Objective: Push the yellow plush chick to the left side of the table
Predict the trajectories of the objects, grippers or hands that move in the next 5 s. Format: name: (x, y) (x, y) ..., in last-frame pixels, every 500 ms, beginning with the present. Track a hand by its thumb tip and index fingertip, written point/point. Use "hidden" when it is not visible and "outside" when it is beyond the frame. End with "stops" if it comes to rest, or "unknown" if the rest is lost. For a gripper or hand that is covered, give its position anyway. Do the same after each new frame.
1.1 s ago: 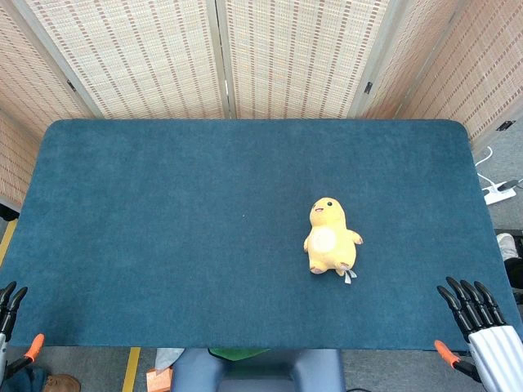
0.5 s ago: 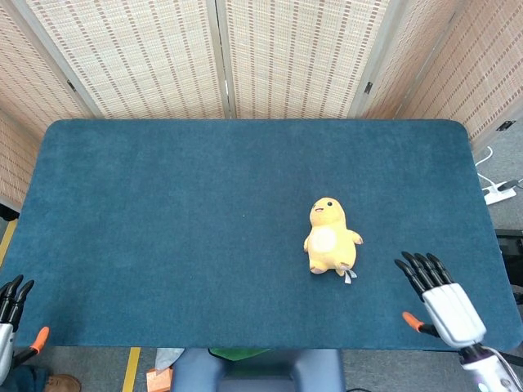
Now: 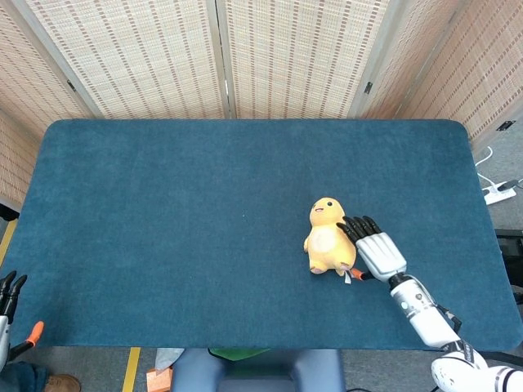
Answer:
yellow plush chick: (330, 238) (314, 244) (264, 265) (217, 283) (219, 283) (222, 283) (223, 281) (222, 276) (211, 278) (183, 283) (150, 269)
left robot hand: (42, 323)/(25, 276) (38, 321)/(22, 274) (36, 322)/(18, 275) (29, 325)/(8, 277) (50, 326)/(34, 278) (121, 326)/(120, 280) (210, 324)/(229, 282) (228, 310)/(247, 274) (214, 307)/(227, 283) (183, 317)/(199, 299) (152, 299)/(167, 282)
right robot hand: (351, 270)/(337, 224) (328, 275)/(310, 236) (280, 290)/(259, 258) (233, 306)/(209, 274) (258, 306)/(227, 263) (342, 309)/(329, 259) (461, 331)/(473, 274) (477, 348)/(492, 289) (468, 351)/(477, 292) (450, 357)/(452, 299) (431, 363)/(428, 305)

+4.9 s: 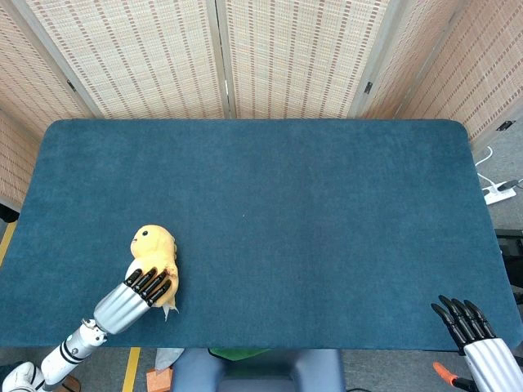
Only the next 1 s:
yellow plush chick: (154, 268) (135, 271) (136, 270)
left robot hand: (155, 299)/(171, 282) (137, 301)/(151, 283) (133, 308)/(153, 277)
right robot hand: (434, 363)/(431, 305) (420, 363)/(416, 305) (422, 365)/(418, 310)

